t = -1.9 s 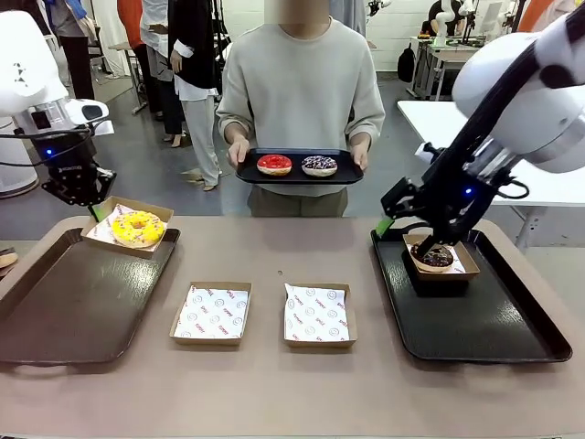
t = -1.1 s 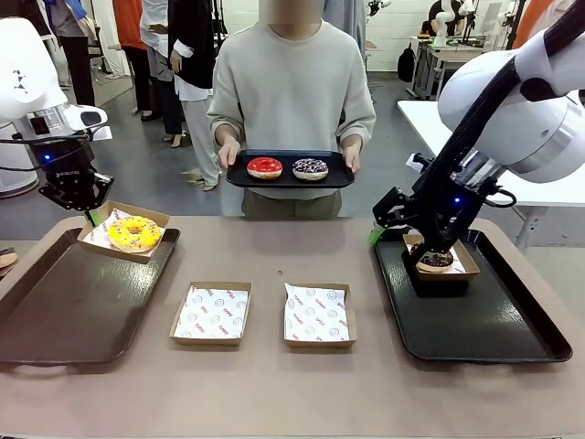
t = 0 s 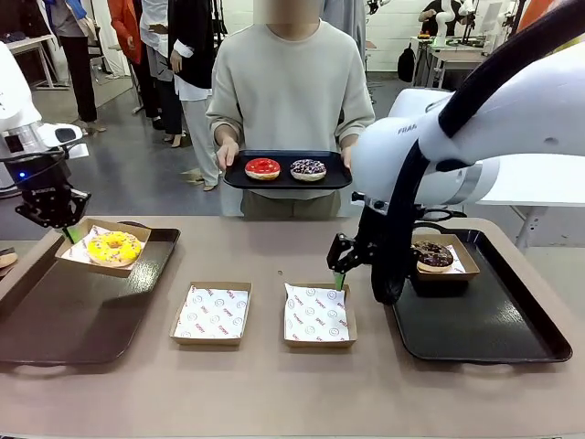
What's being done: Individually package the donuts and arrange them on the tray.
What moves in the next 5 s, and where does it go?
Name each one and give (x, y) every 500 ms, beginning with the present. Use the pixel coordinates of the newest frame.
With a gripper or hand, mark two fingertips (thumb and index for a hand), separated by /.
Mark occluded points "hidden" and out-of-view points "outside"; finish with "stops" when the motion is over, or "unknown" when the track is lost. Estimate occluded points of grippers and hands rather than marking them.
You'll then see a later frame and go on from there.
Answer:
yellow frosted donut: (114, 249) (120, 252) (125, 254) (124, 254) (119, 254) stops
paper-lined cardboard box: (103, 247) (110, 250) (115, 253) (114, 252) (110, 252) stops
paper-lined cardboard box: (319, 316) (319, 316) (319, 316) (319, 316) (319, 316) (319, 316) (319, 316) (322, 316) (325, 318) (320, 297) (326, 239)
hand on the left: (229, 165)/(224, 170) (228, 164)/(223, 170) (228, 164)/(223, 169) (228, 164)/(223, 169) (228, 164)/(223, 169) (229, 164)/(223, 169) (229, 164)/(223, 169) (229, 163)/(223, 169) (229, 161)/(222, 168) (229, 155)/(219, 171) (250, 148)/(237, 161)
robot's left gripper: (75, 240)/(75, 240) (82, 253)/(81, 253) (90, 248)/(90, 248) (93, 247)/(92, 247) (84, 246)/(83, 246) (85, 248)/(85, 248) (87, 247)/(83, 248) (92, 248)/(78, 249) (100, 243)/(66, 245) (103, 239)/(63, 244) (72, 201)/(40, 227)
robot's right gripper: (385, 294)/(339, 288) (381, 302)/(337, 297) (377, 307)/(333, 305) (377, 309)/(333, 308) (377, 309)/(333, 307) (379, 310)/(335, 310) (364, 319)/(349, 319) (356, 319)/(355, 319) (356, 319)/(355, 319) (351, 309)/(351, 309) (363, 235)/(363, 235)

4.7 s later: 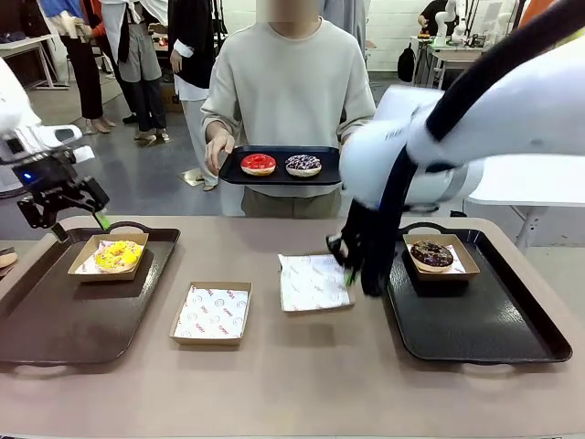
paper-lined cardboard box: (316, 283) (328, 220) (322, 198) (308, 191) (305, 191) (304, 192) (304, 191) (304, 191) (304, 191) (344, 178) (409, 229)
red frosted donut: (258, 165) (258, 167) (268, 162) (283, 152) (308, 184) (307, 186) (307, 186) (307, 186) (307, 186) (339, 177) (401, 226)
chocolate donut with colorful sprinkles: (303, 166) (303, 167) (301, 169) (299, 169) (300, 170) (298, 172) (295, 174) (292, 174) (292, 174) (299, 172) (308, 171)
small black serving tray: (283, 166) (284, 167) (283, 169) (282, 169) (282, 170) (280, 173) (275, 175) (272, 175) (271, 175) (280, 172) (288, 171)
hand on the left: (229, 152)/(217, 174) (261, 156)/(250, 165) (281, 157)/(272, 163) (296, 145)/(288, 151) (321, 171)/(318, 183) (261, 168)/(253, 179) (218, 170)/(210, 179) (215, 172)/(209, 177) (215, 171)/(208, 176) (223, 166)/(217, 172) (229, 166)/(223, 172)
robot's left gripper: (104, 229)/(66, 241) (39, 182)/(18, 220) outside outside outside outside outside outside outside (8, 170)/(1, 213) (80, 169)/(50, 198)
robot's right gripper: (349, 283)/(349, 283) (366, 216)/(365, 216) (348, 193)/(347, 193) (335, 190)/(334, 190) (334, 189)/(334, 189) (334, 189)/(334, 189) (334, 189)/(334, 189) (334, 189)/(334, 189) (335, 189)/(334, 189) (372, 175)/(372, 175) (442, 223)/(441, 223)

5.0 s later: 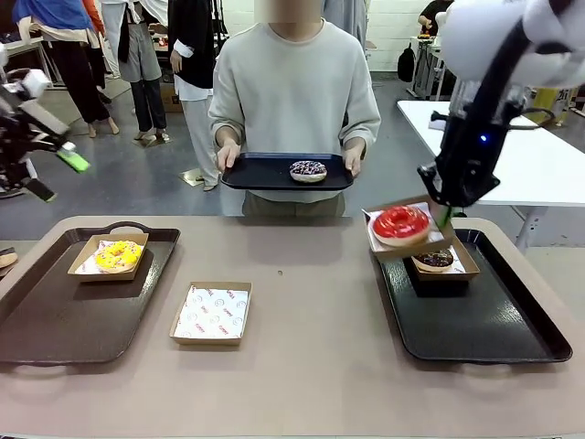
paper-lined cardboard box: (409, 229) (428, 259) (442, 276) (443, 278) (443, 278) (443, 278) (442, 279) (441, 292) (444, 305) (446, 312) (447, 319)
red frosted donut: (401, 226) (419, 256) (433, 276) (434, 278) (434, 277) (434, 277) (434, 278) (433, 291) (437, 305) (439, 311) (439, 318)
robot's left gripper: (80, 169)/(50, 198) (146, 199)/(104, 209) (180, 229)/(138, 232) (196, 258)/(153, 256) (202, 284)/(158, 281) (203, 294)/(160, 290) (204, 292)/(160, 289) (203, 292)/(160, 289) (204, 301)/(160, 299) (206, 302)/(162, 301) (200, 307)/(170, 306)
robot's right gripper: (442, 223)/(441, 223) (464, 258)/(463, 258) (476, 275)/(475, 275) (477, 278)/(476, 278) (477, 277)/(476, 277) (477, 277)/(476, 277) (477, 277)/(476, 277) (474, 287)/(473, 287) (482, 305)/(481, 305) (481, 312)/(481, 312) (492, 315)/(469, 311)

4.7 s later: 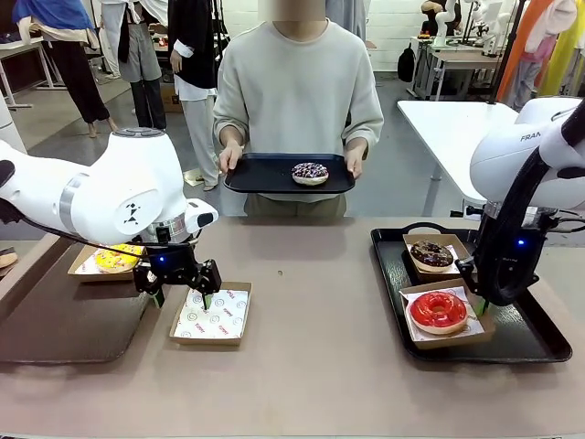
paper-lined cardboard box: (212, 314) (212, 314) (214, 312) (217, 311) (226, 285) (239, 243) (253, 201) (255, 201) stops
chocolate donut with colorful sprinkles: (310, 174) (310, 173) (309, 172) (309, 172) (307, 172) (304, 171) (302, 171) (286, 182) (271, 194) (263, 201) (266, 202)
small black serving tray: (290, 173) (289, 173) (289, 172) (289, 171) (287, 171) (284, 171) (282, 171) (284, 173) (287, 175) (286, 177) (277, 180)
hand on the left: (231, 168)/(226, 173) (231, 168)/(226, 173) (231, 168)/(225, 172) (230, 167)/(225, 172) (249, 165)/(247, 171) (281, 164)/(283, 170) (313, 162)/(320, 168) (301, 170)/(307, 180) (289, 179)/(294, 192) (272, 167)/(264, 179) (232, 165)/(220, 172)
hand on the right: (350, 170)/(356, 177) (350, 169)/(356, 177) (350, 169)/(355, 176) (349, 168)/(355, 176) (348, 168)/(353, 175) (345, 168)/(350, 175) (342, 167)/(347, 175) (344, 168)/(349, 175) (346, 169)/(352, 175) (346, 171)/(351, 177) (338, 174)/(344, 181)
robot's left gripper: (206, 305)/(163, 304) (193, 309)/(180, 309) (194, 307)/(181, 307) (189, 303)/(189, 303) (188, 273)/(188, 273) (200, 205)/(199, 205) (225, 190)/(224, 190) (230, 187)/(230, 187) stops
robot's right gripper: (481, 313)/(481, 313) (491, 315)/(468, 311) (502, 314)/(461, 306) (505, 311)/(456, 300) (506, 289)/(479, 262) (571, 302)/(578, 262) outside stops

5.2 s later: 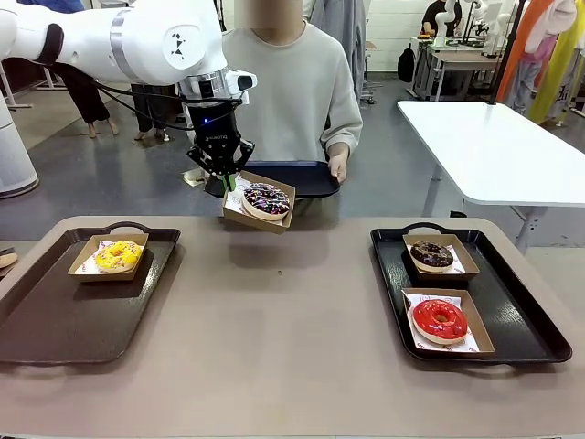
paper-lined cardboard box: (259, 202) (259, 202) (207, 222) (156, 243) (110, 262) (91, 273) (90, 276) (82, 288) (74, 300) (75, 309) (85, 315)
chocolate donut with colorful sprinkles: (266, 201) (266, 202) (216, 221) (167, 241) (122, 259) (104, 273) (103, 276) (95, 288) (87, 299) (88, 308) (97, 313)
small black serving tray: (272, 181) (270, 186) (311, 175) (353, 163) (392, 154) (422, 149) (451, 151) (469, 156) (486, 161) (498, 165) (499, 165)
hand on the left: (211, 175)/(206, 180) (210, 179)/(204, 183) (257, 173)/(252, 179) (304, 167)/(300, 174) (351, 161)/(347, 170) (417, 163)/(414, 170) (464, 168)/(460, 174) (483, 170)/(482, 178) (503, 173)/(504, 182) (515, 176)/(516, 185) (513, 176)/(513, 185)
hand on the right: (334, 175)/(340, 182) (332, 180)/(338, 187) (358, 165)/(368, 170) (384, 150)/(398, 154) (406, 137)/(422, 139) (411, 131)/(428, 132) (418, 131)/(434, 132) (438, 137)/(450, 136) (459, 144)/(466, 141) (473, 147)/(478, 144) (472, 146)/(478, 144)
robot's left gripper: (231, 187)/(230, 187) (231, 187)/(230, 187) (227, 187)/(226, 187) (148, 208)/(147, 208) (80, 248)/(80, 248) (61, 263)/(60, 263) (61, 264)/(60, 264) (56, 264)/(56, 264) (38, 289)/(37, 289) (44, 295)/(43, 295) (58, 300)/(55, 300)

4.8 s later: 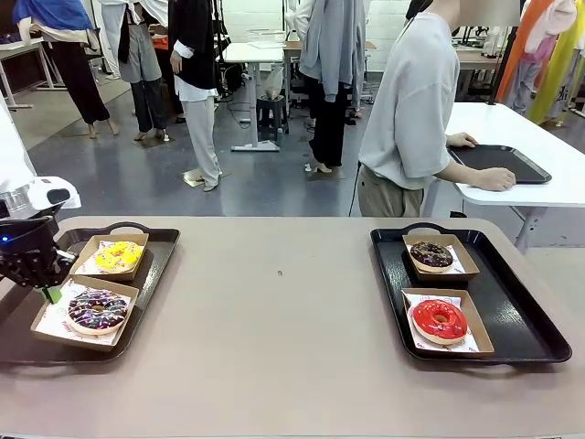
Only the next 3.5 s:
robot's left gripper: (54, 300)/(53, 300) (75, 296)/(34, 297) (72, 294)/(36, 295) (72, 288)/(25, 290) (69, 267)/(24, 276) (11, 192)/outside outside outside

